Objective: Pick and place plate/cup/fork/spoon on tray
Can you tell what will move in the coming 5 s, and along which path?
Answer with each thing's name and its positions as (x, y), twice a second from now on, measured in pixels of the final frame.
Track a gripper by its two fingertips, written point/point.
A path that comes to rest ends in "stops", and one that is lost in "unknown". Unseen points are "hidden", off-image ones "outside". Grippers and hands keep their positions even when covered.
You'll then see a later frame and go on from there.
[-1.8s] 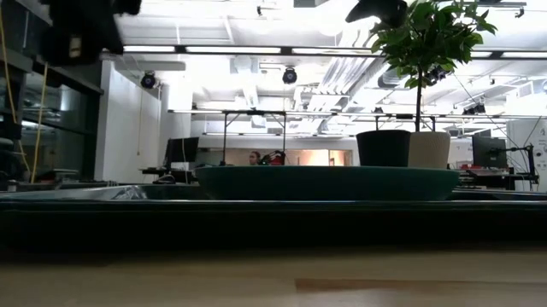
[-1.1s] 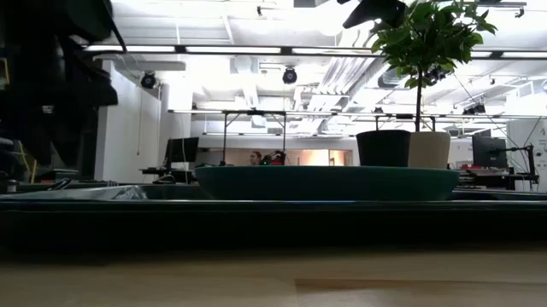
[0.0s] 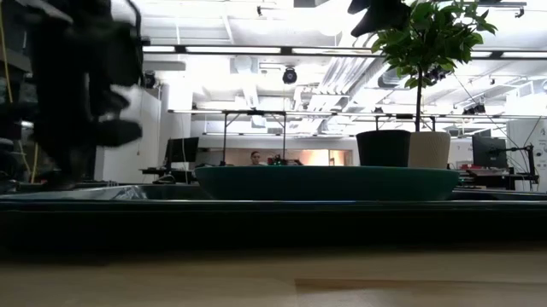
spoon with teal handle: (62, 181) (92, 94) (238, 5) (256, 2) hidden (331, 44) (315, 48) (314, 59) (308, 61) (296, 61) (243, 65)
robot's left gripper: (79, 179)/(79, 180) (181, 62)/(181, 62) outside outside outside outside (263, 13)/outside (264, 39)/(276, 14) (268, 56)/(281, 33) (272, 52)/(273, 51) (232, 55)/(232, 55)
robot's right gripper: (349, 16)/(353, 35) outside/(340, 18) outside outside outside (329, 48)/(329, 48) (328, 73)/(328, 73) (336, 76)/(336, 76) (332, 73)/(332, 73) (334, 74)/(333, 73) (352, 69)/(351, 63)

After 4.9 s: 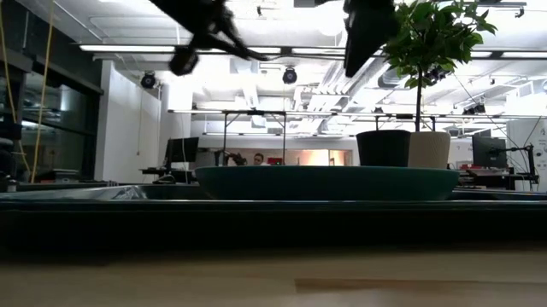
spoon with teal handle: (250, 55) (215, 106) (180, 158) (176, 184) (184, 189) (181, 190) stops
robot's left gripper: (250, 54)/(250, 54) (105, 50)/(105, 50) (138, 145)/(138, 145) (178, 172)/(178, 172) (192, 185)/(191, 182) (181, 157)/(182, 149) (123, 146)/(142, 142) (105, 178)/(125, 173) (112, 193)/(130, 189) (129, 179)/(129, 178) (143, 157)/(143, 157)
robot's right gripper: (347, 77)/(346, 69) (398, 61)/(401, 70) (391, 54)/(396, 72) (389, 50)/(393, 68) stops

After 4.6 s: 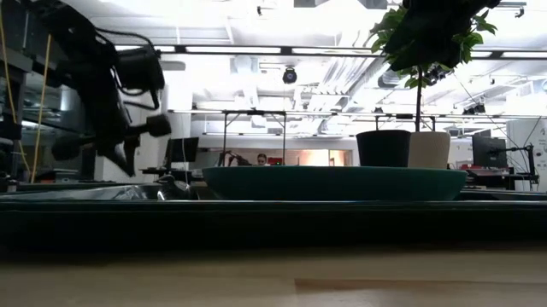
spoon with teal handle: (177, 190) (177, 190) (177, 190) (177, 190) (177, 190) (177, 190) (177, 190) (177, 190) (177, 190) (183, 191) (188, 192)
fork with red handle: hidden hidden hidden hidden (148, 120) (148, 48) (140, 41) (98, 87) (68, 125) (79, 158) (108, 183)
robot's left gripper: (131, 171)/(132, 171) (145, 160)/(148, 159) (134, 177)/(152, 175) (141, 188)/(142, 188) (170, 124)/(170, 124) (162, 50)/(162, 50) (159, 31)/(159, 31) (159, 115)/(159, 115) (151, 148)/(151, 148) (147, 198)/(147, 198) (145, 201)/(164, 189)

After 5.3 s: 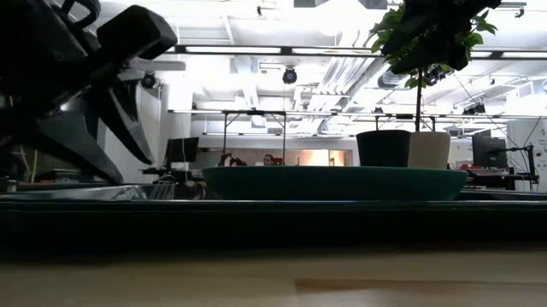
robot's left gripper: (143, 185)/(166, 171) outside outside outside outside (116, 23)/(116, 23) (118, 25)/(118, 25) (118, 25)/(118, 25) (118, 25)/(118, 25) (118, 25)/(118, 25) (113, 21)/(113, 21)
robot's right gripper: (382, 54)/(391, 71) (369, 23)/(374, 45) outside/(359, 7) outside outside outside outside (434, 23)/(434, 23) (430, 79)/(430, 79) (428, 85)/(428, 85) (428, 85)/(428, 85)

